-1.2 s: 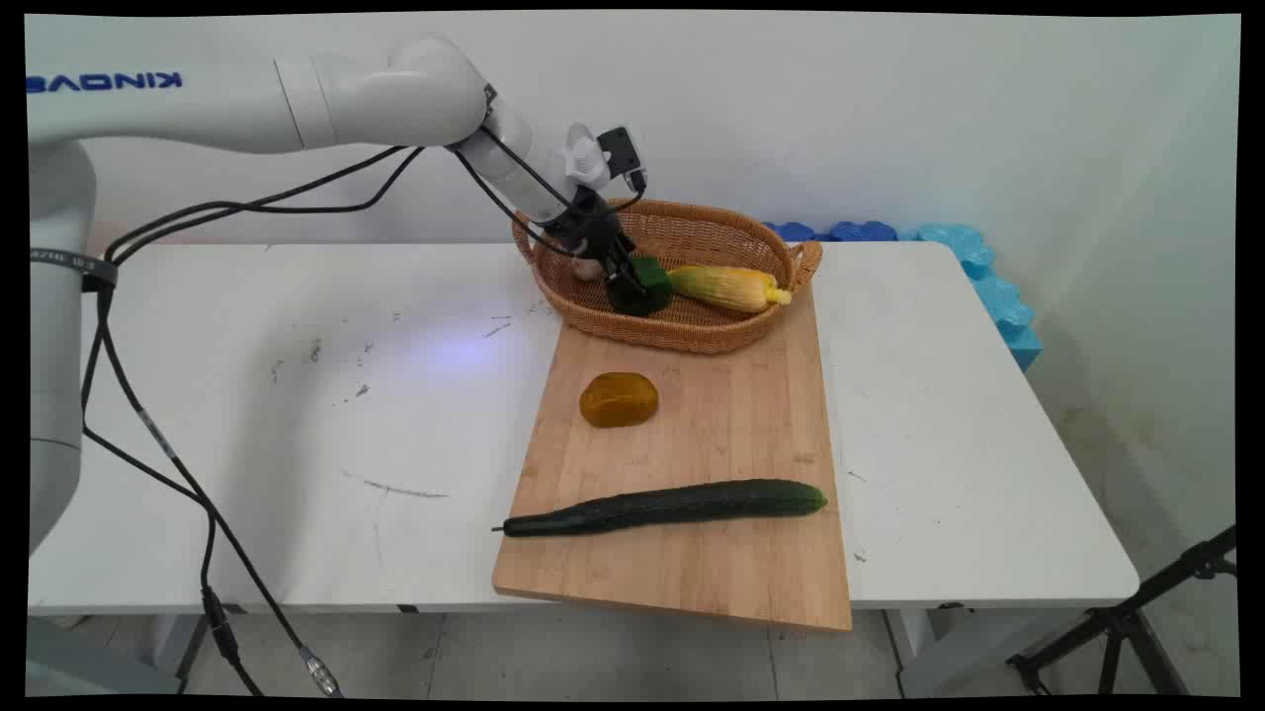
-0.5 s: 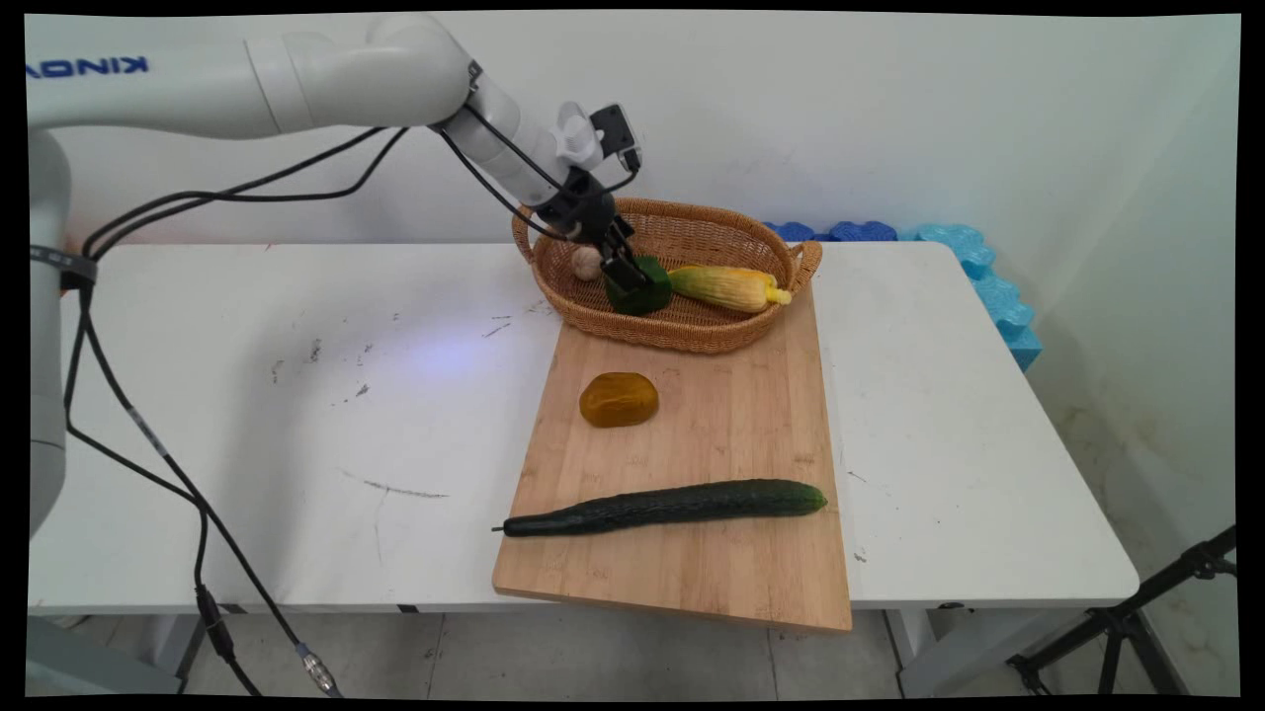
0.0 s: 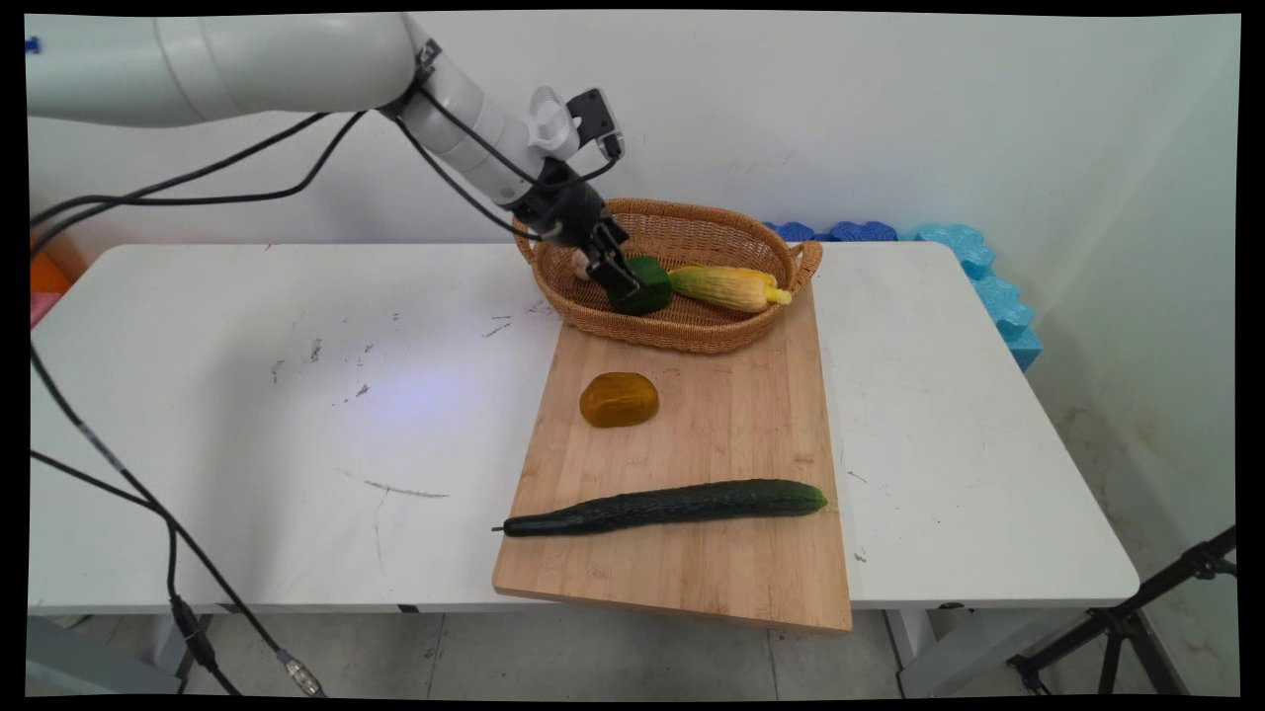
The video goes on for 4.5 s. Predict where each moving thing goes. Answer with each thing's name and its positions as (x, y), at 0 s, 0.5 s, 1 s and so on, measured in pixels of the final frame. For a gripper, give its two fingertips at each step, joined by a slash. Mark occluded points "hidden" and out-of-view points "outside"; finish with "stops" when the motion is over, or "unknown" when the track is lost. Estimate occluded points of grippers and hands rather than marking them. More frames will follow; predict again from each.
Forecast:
brown potato: (619, 399) (619, 399) (619, 399) (619, 399) (622, 399) (630, 390) (643, 365) (660, 305) (673, 259) (682, 225)
black robot gripper: (635, 292)/(625, 237) (632, 342)/(620, 282) (631, 395)/(617, 331) (634, 425)/(621, 360) (638, 429)/(627, 373) (646, 416)/(633, 370) (659, 393)/(645, 345) (677, 334)/(661, 285) (690, 287)/(673, 240) (698, 250)/(682, 208)

